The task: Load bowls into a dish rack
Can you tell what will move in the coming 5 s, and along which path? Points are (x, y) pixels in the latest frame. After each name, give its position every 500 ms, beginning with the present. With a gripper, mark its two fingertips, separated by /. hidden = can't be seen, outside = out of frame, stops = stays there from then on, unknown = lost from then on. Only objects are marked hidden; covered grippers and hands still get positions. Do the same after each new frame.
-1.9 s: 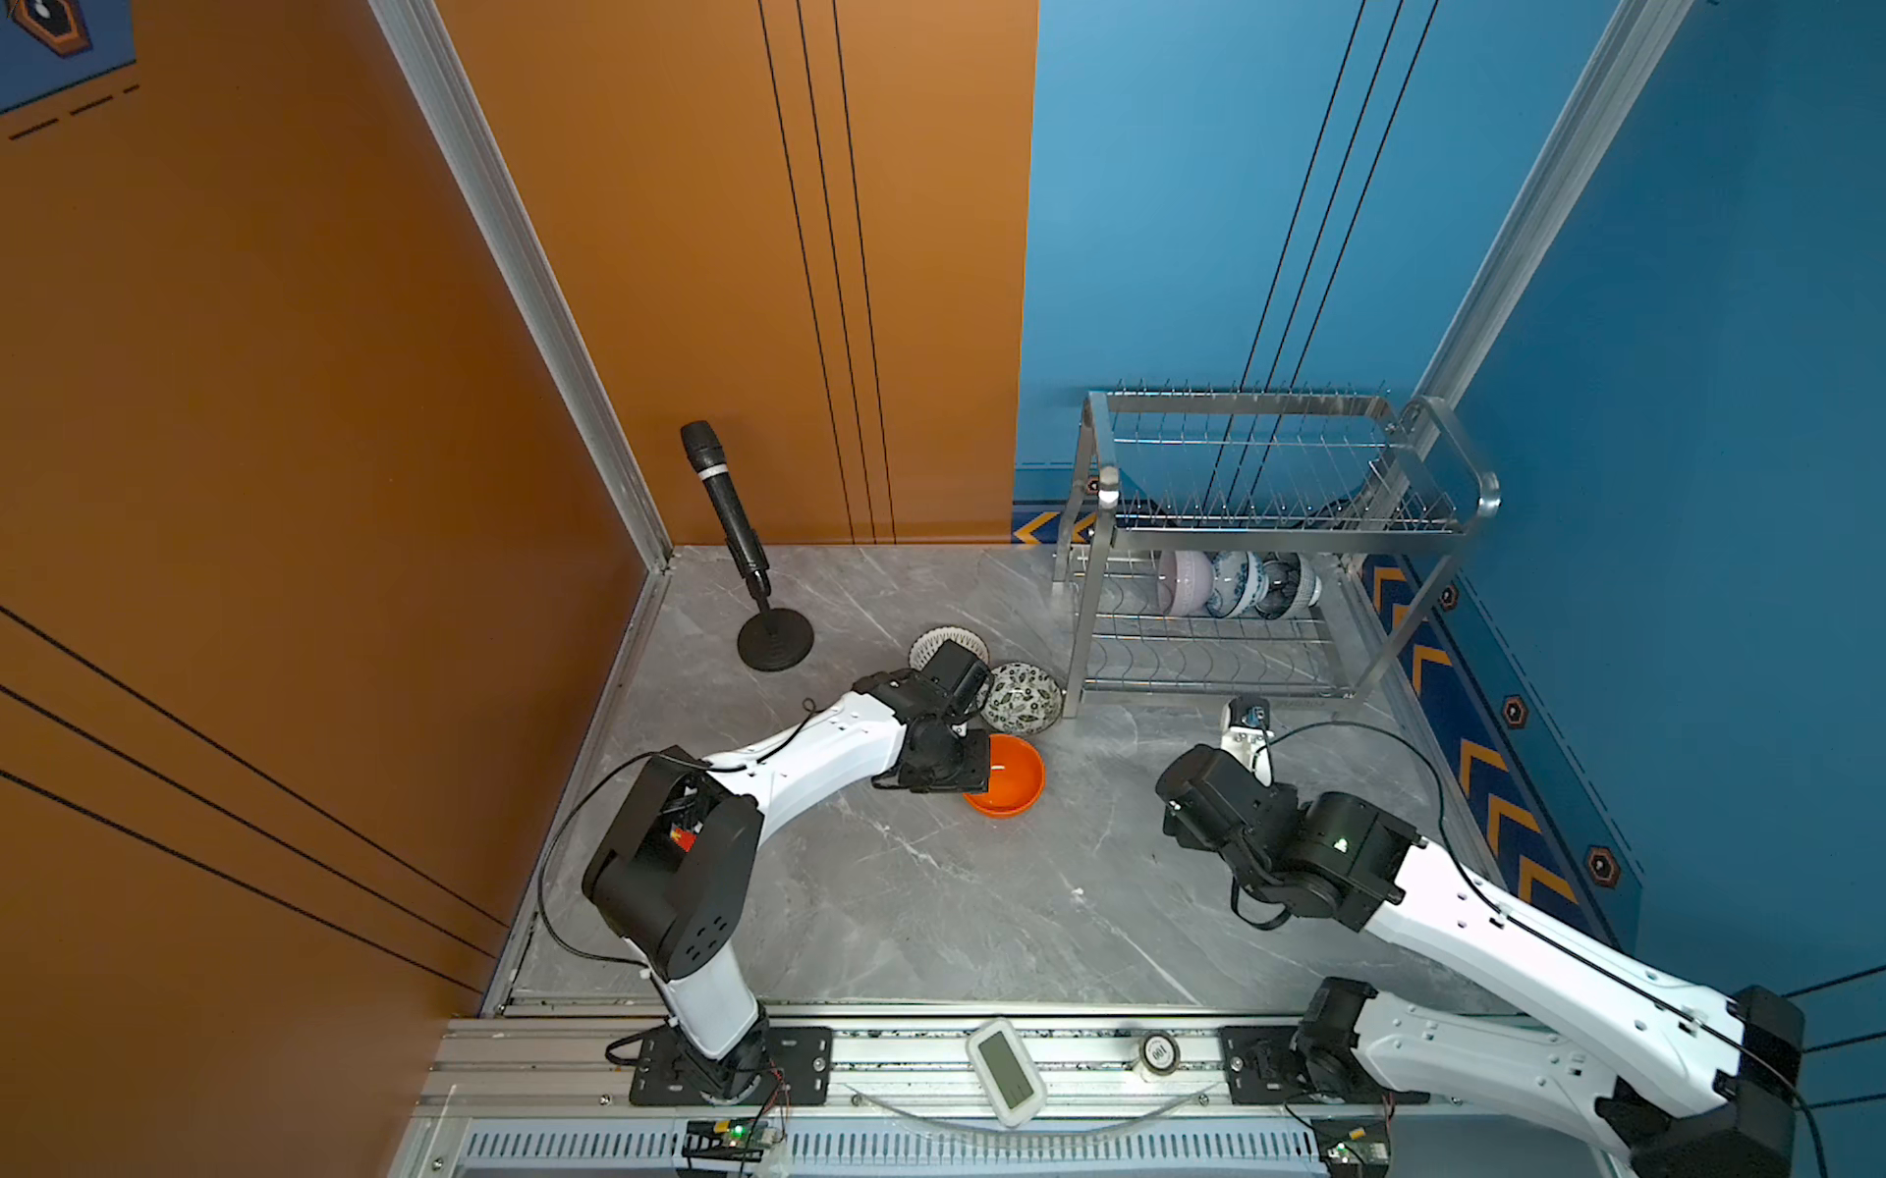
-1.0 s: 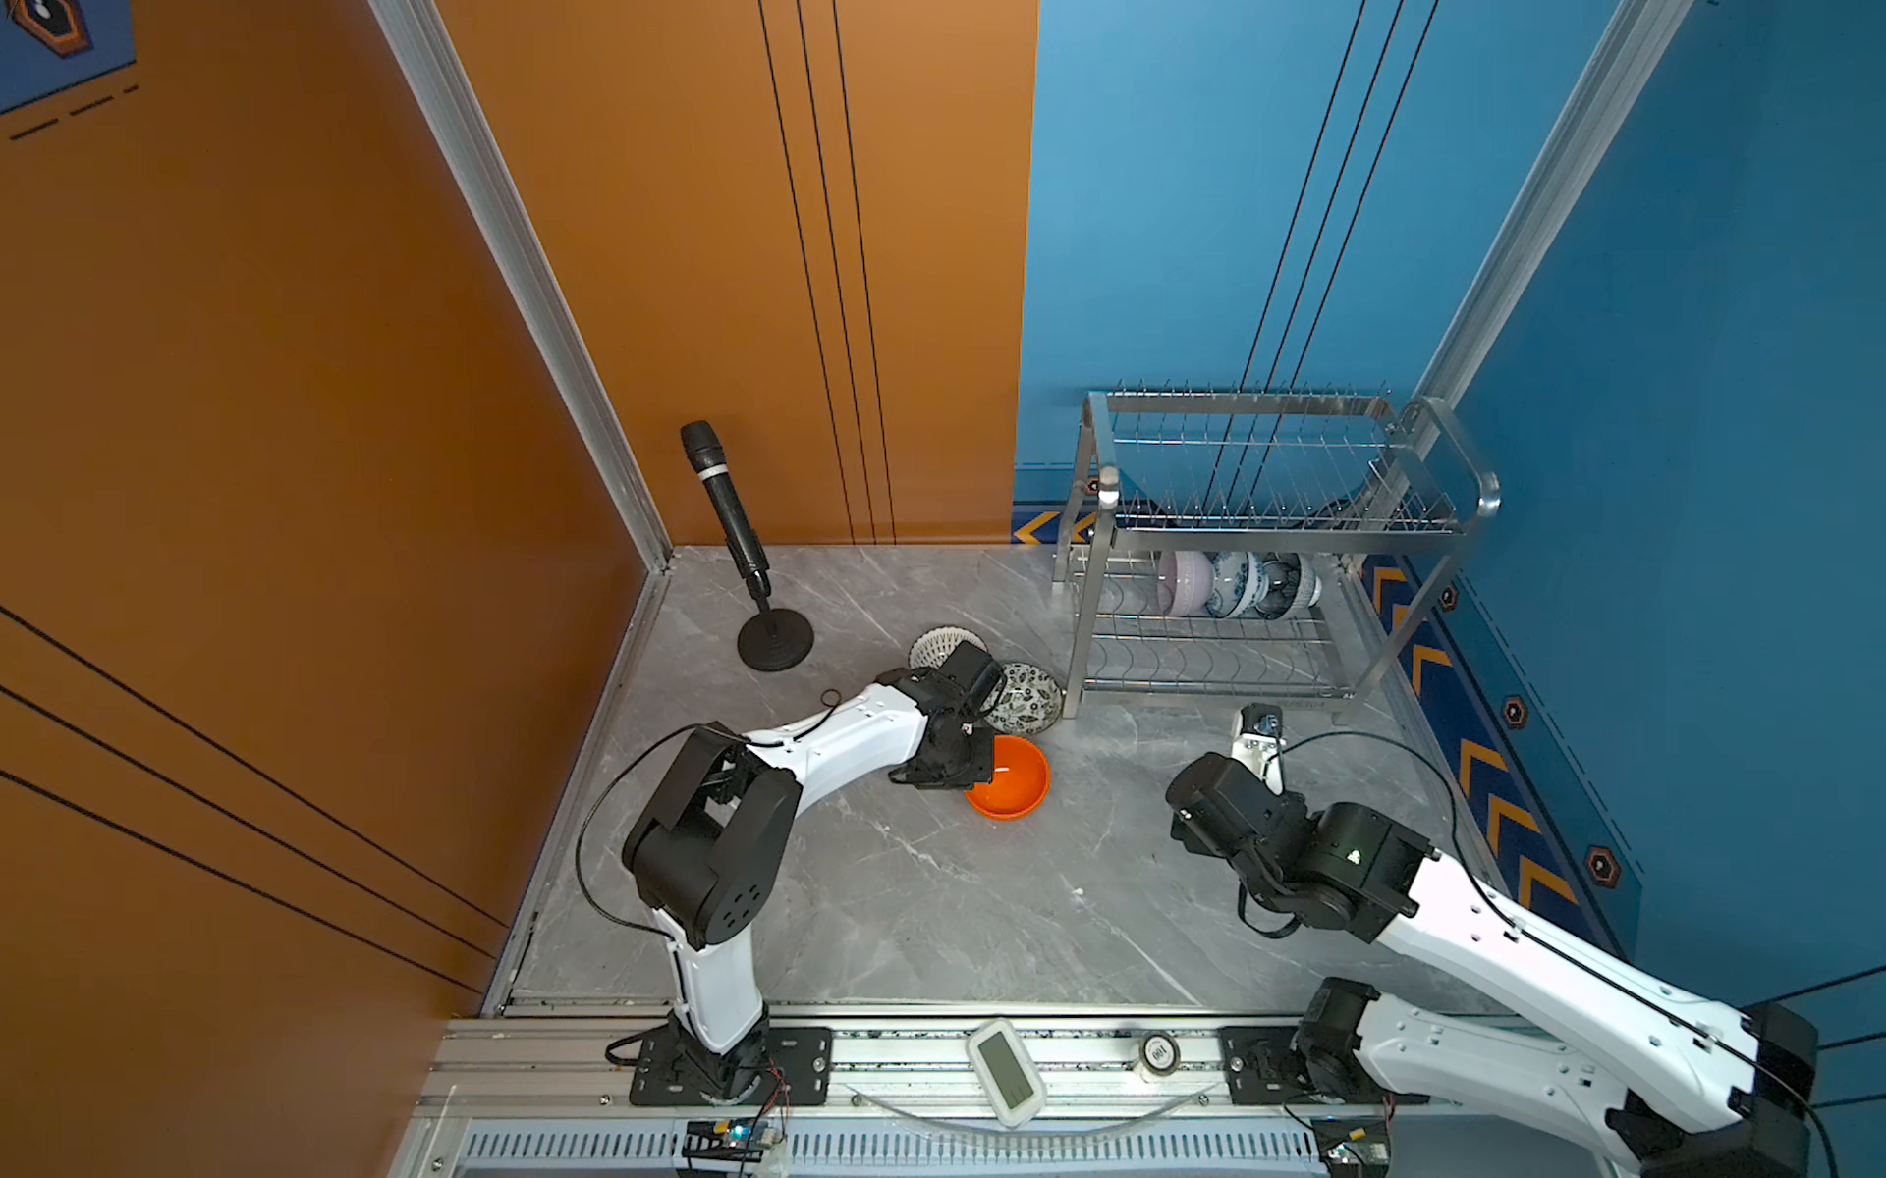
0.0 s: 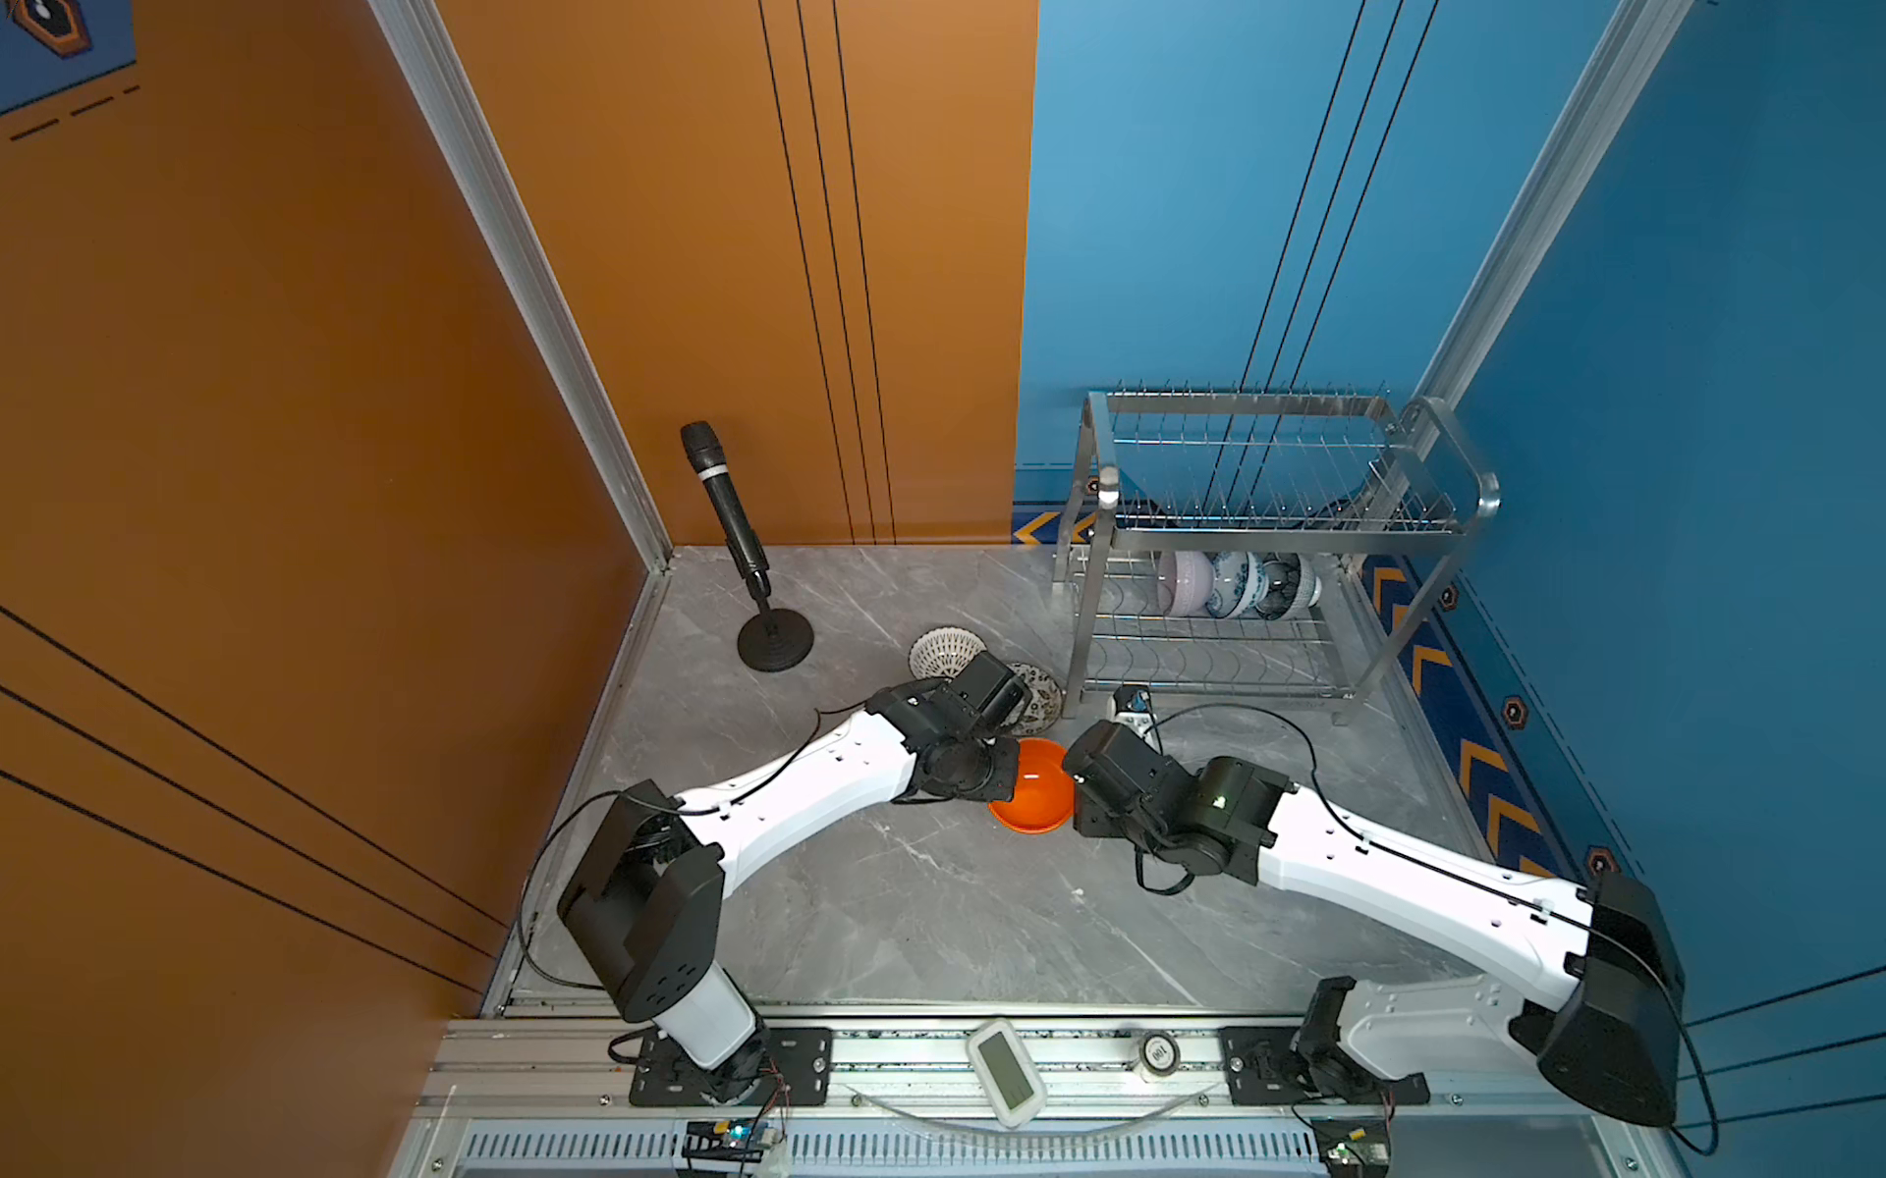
orange bowl: (1034, 783) (1041, 790) (1044, 794) (1046, 790) (1072, 787) (1163, 771) (1219, 746) (1247, 721) (1265, 700) (1277, 679) (1287, 665)
robot's left gripper: (994, 782)/(997, 783) (1003, 786)/(1006, 786) (1005, 789)/(1008, 790) (994, 783)/(1020, 788) (978, 772)/(1030, 780) (955, 770)/(1007, 776) (942, 767)/(993, 770) (937, 773)/(987, 775) stops
robot's right gripper: (1077, 788)/(1122, 789) (1074, 788)/(1101, 790) (1083, 791)/(1089, 792) (1083, 789)/(1088, 789) (1115, 788)/(1120, 789) (1216, 772)/(1220, 772) (1281, 727)/(1287, 727) (1301, 687)/(1305, 686) (1325, 671)/(1329, 669) (1325, 651)/(1328, 649) (1329, 629)/(1332, 627)

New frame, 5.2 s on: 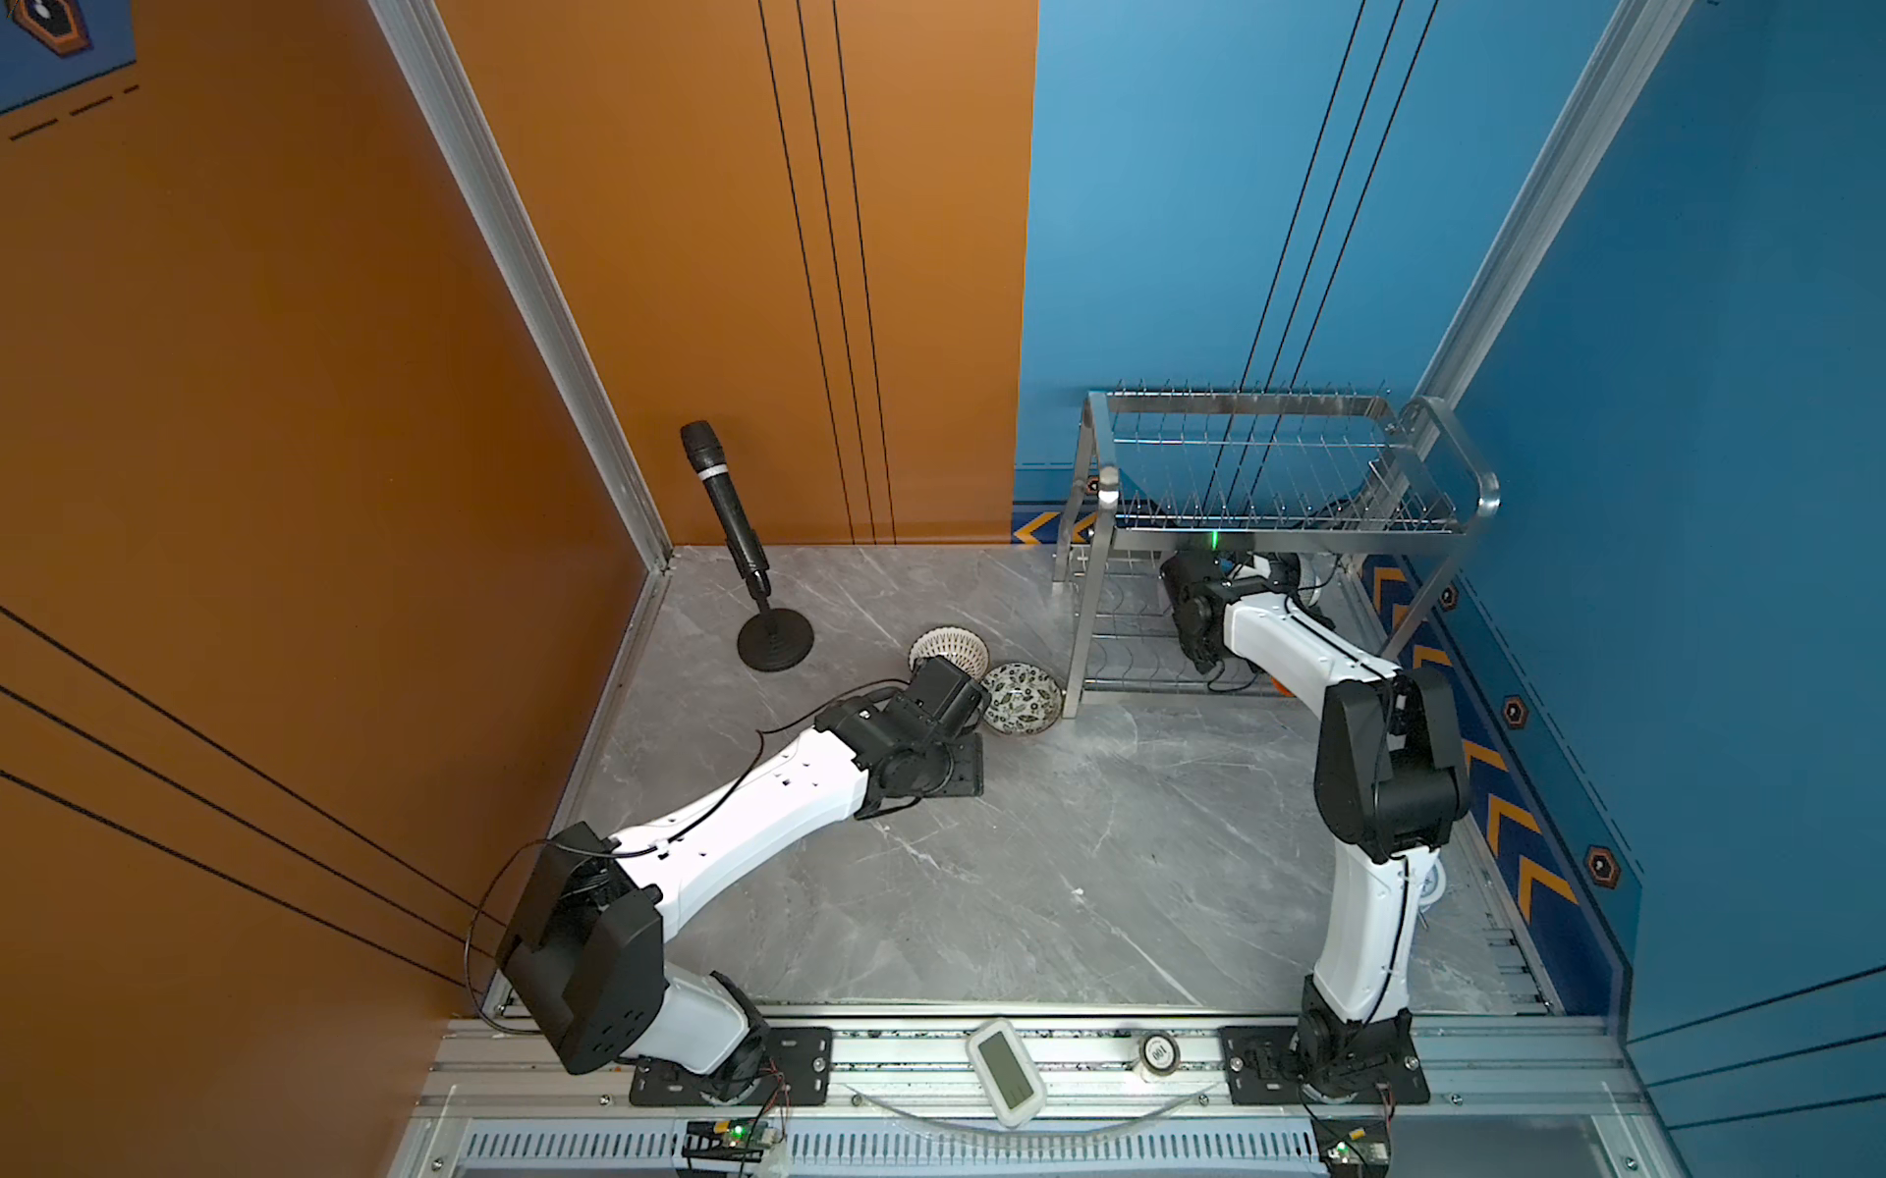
robot's right gripper: (1328, 627)/(1331, 625) (1320, 623)/(1323, 620) (1321, 616)/(1323, 613) (1326, 607)/(1328, 604) (1325, 612)/(1327, 609) (1319, 608)/(1320, 605) (1318, 605)/(1319, 602) (1317, 606)/(1318, 603) (1307, 601)/(1308, 598) (1298, 604)/(1299, 602) (1298, 619)/(1299, 616)

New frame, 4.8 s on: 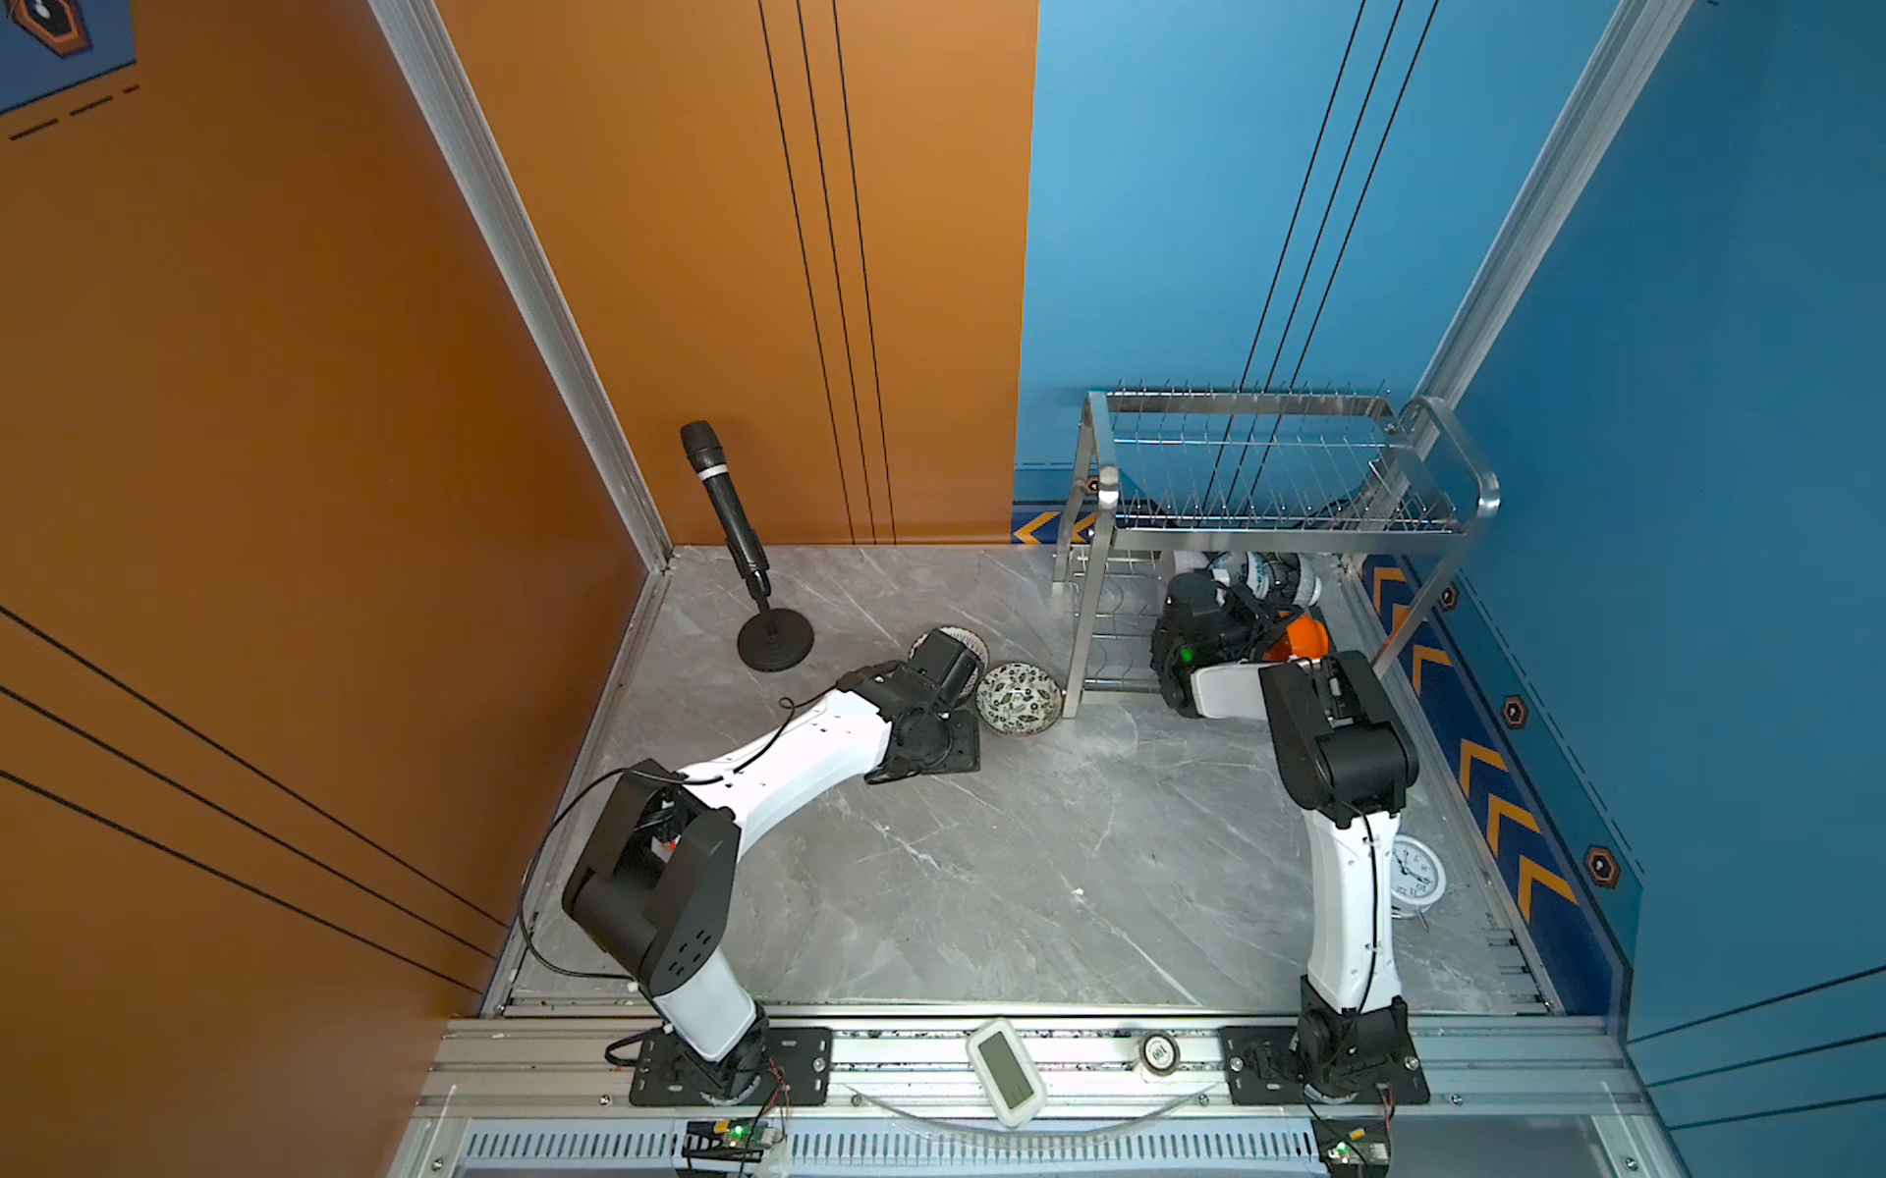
robot's right gripper: (1299, 613)/(1299, 610) (1300, 618)/(1301, 616) (1302, 624)/(1304, 621) (1298, 618)/(1299, 616) (1294, 615)/(1296, 612) (1289, 619)/(1294, 607) (1284, 628)/(1297, 604) (1266, 637)/(1285, 607) (1263, 648)/(1291, 616) (1251, 680)/(1290, 648) (1251, 741)/(1310, 721)

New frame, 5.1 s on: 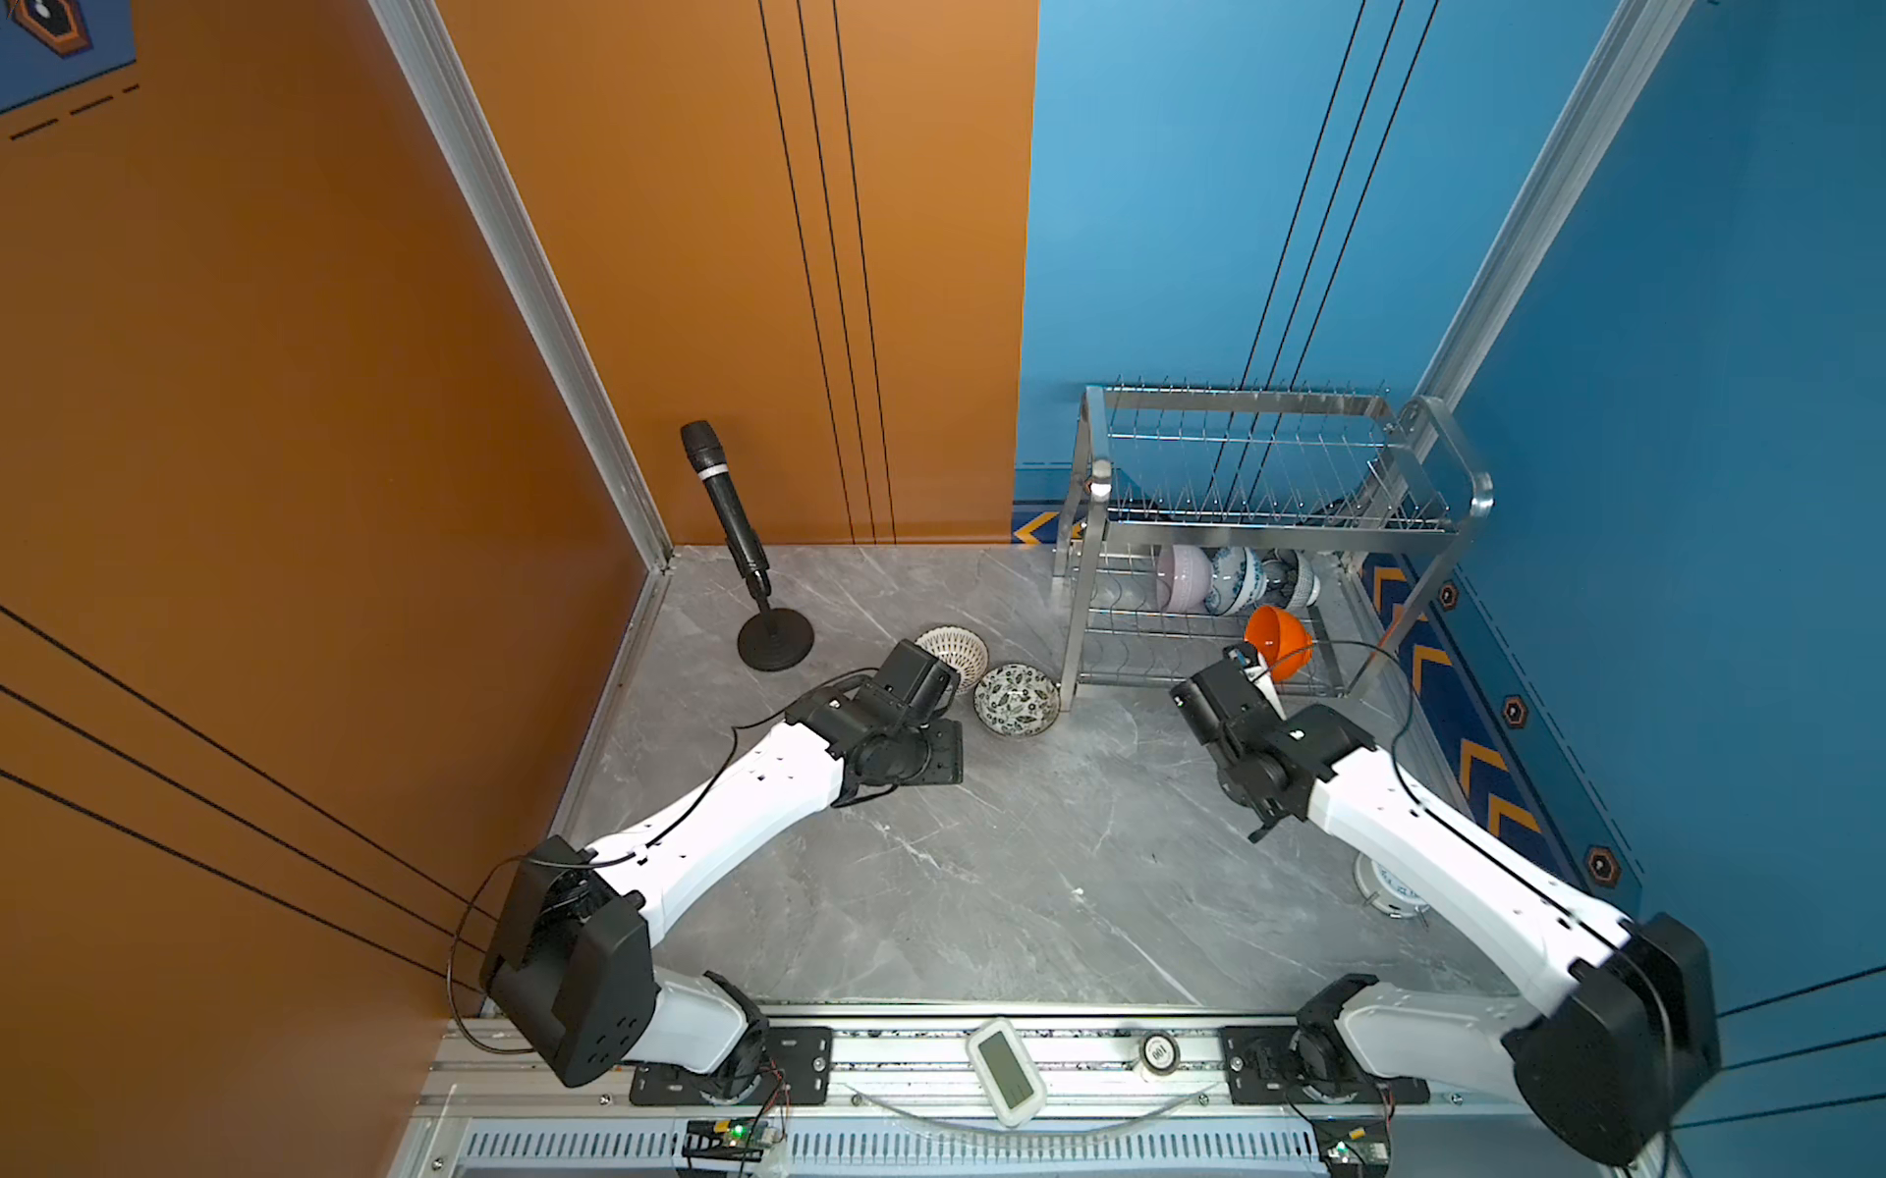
black-and-white patterned bowl: (1017, 701) (1017, 701) (1017, 701) (1017, 701) (1018, 703) (1024, 714) (1024, 717) (1024, 726) (1032, 737) (1050, 766) (1066, 780)
robot's left gripper: (908, 761)/(957, 759) (923, 743)/(969, 742) (950, 732)/(995, 731) (967, 726)/(1005, 723) (976, 730)/(1002, 727) (986, 726)/(994, 725) (990, 723)/(992, 723) (983, 729)/(985, 729) (997, 742)/(999, 742) (1012, 767)/(1015, 768) (1030, 782)/(1033, 782)
robot's right gripper: (1251, 749)/(1316, 736) (1250, 768)/(1311, 776) (1248, 769)/(1295, 786) (1247, 763)/(1291, 781) (1249, 763)/(1293, 781) (1251, 763)/(1295, 782) (1246, 762)/(1287, 779) (1231, 767)/(1271, 781) (1159, 774)/(1202, 781) (1102, 768)/(1143, 770) (1104, 774)/(1134, 775)

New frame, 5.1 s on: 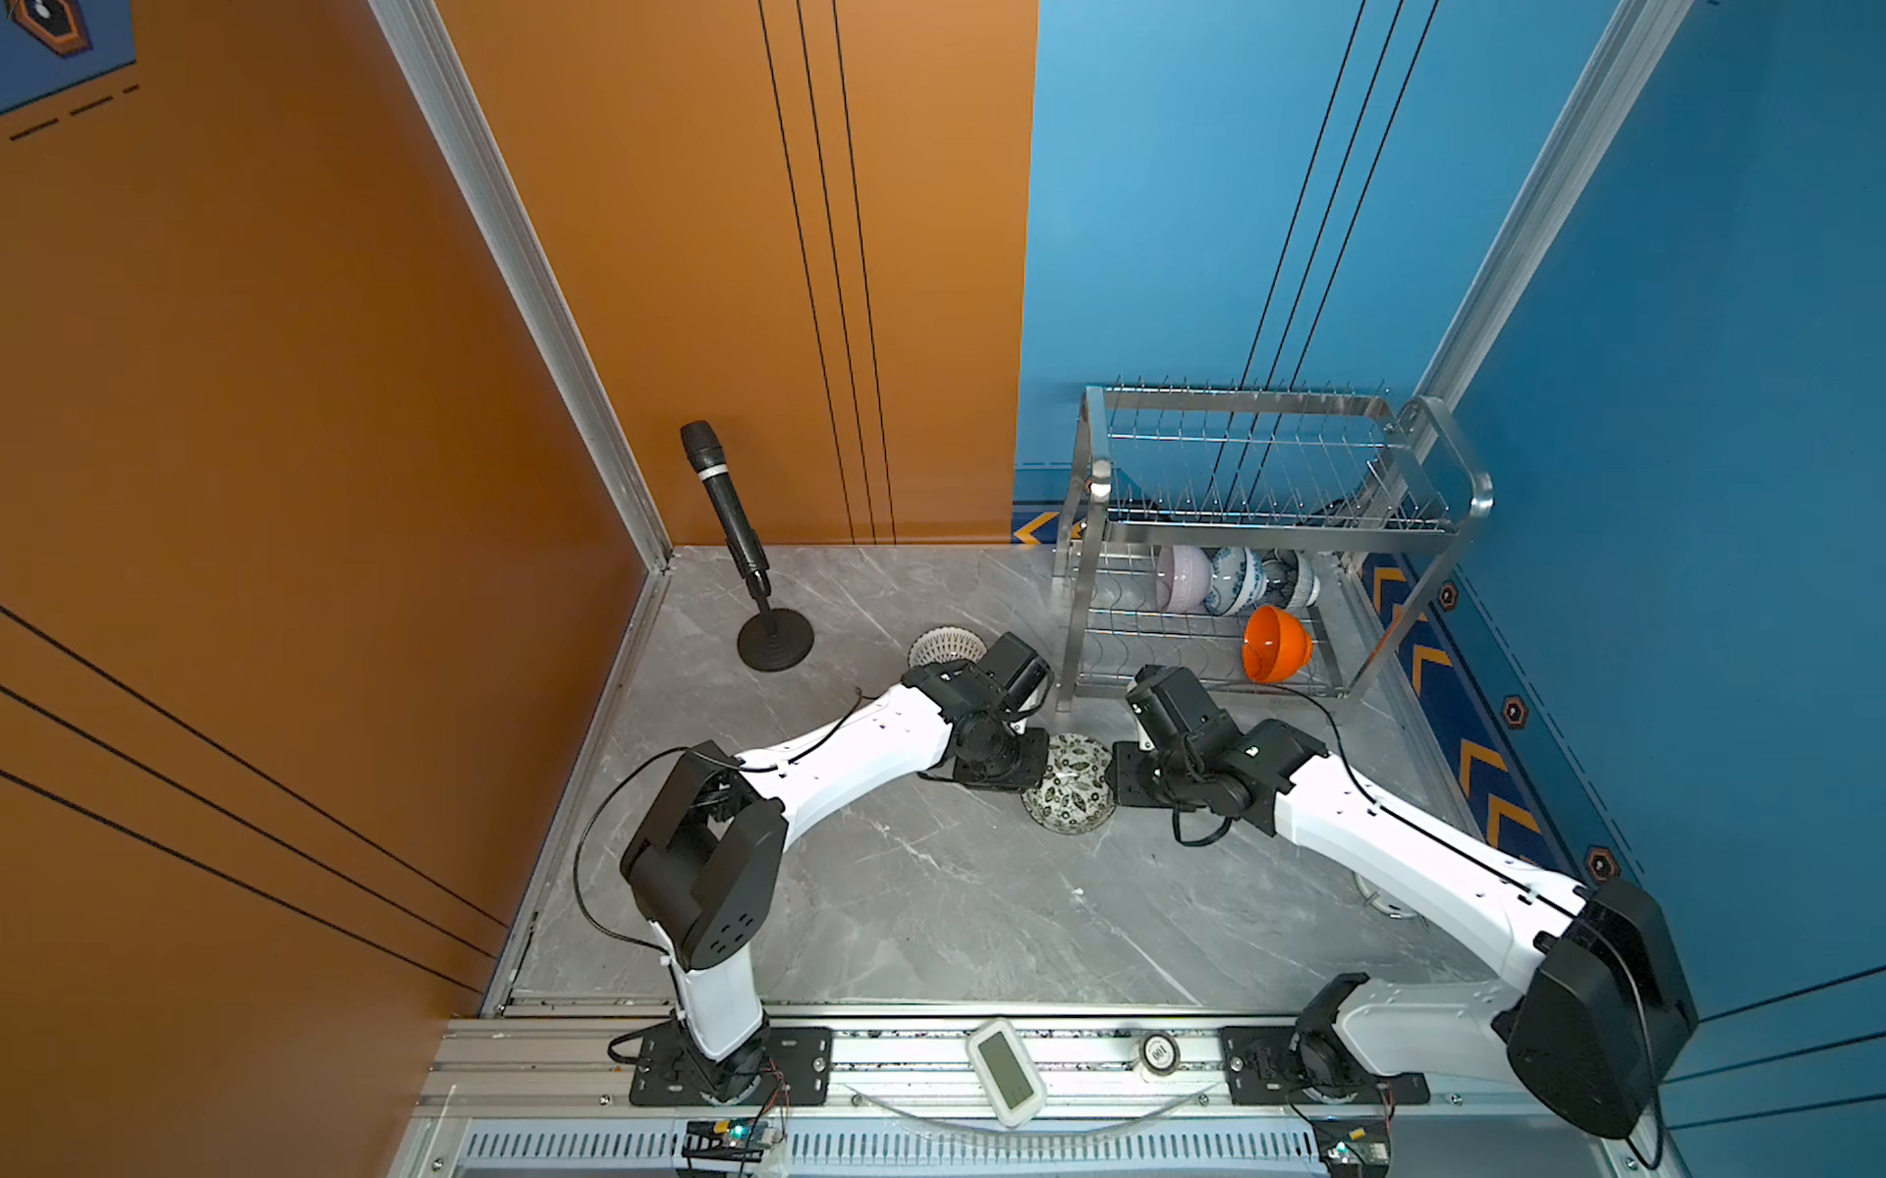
black-and-white patterned bowl: (1070, 783) (1072, 786) (1075, 784) (1082, 780) (1098, 775) (1133, 756) (1180, 726) (1213, 704) (1222, 680) (1228, 667) (1234, 657)
robot's left gripper: (1031, 784)/(1033, 784) (1034, 788)/(1036, 789) (1037, 785)/(1040, 785) (1040, 776)/(1049, 777) (1035, 768)/(1072, 772) (1018, 755)/(1063, 759) (982, 744)/(1028, 743) (973, 744)/(1018, 743) stops
robot's right gripper: (1107, 777)/(1130, 778) (1108, 782)/(1118, 782) (1114, 785)/(1118, 785) (1121, 778)/(1125, 778) (1136, 775)/(1139, 775) (1178, 760)/(1181, 760) (1240, 714)/(1243, 713) (1275, 677)/(1278, 676) (1282, 649)/(1284, 647) (1273, 634)/(1275, 632) (1257, 619)/(1259, 618)

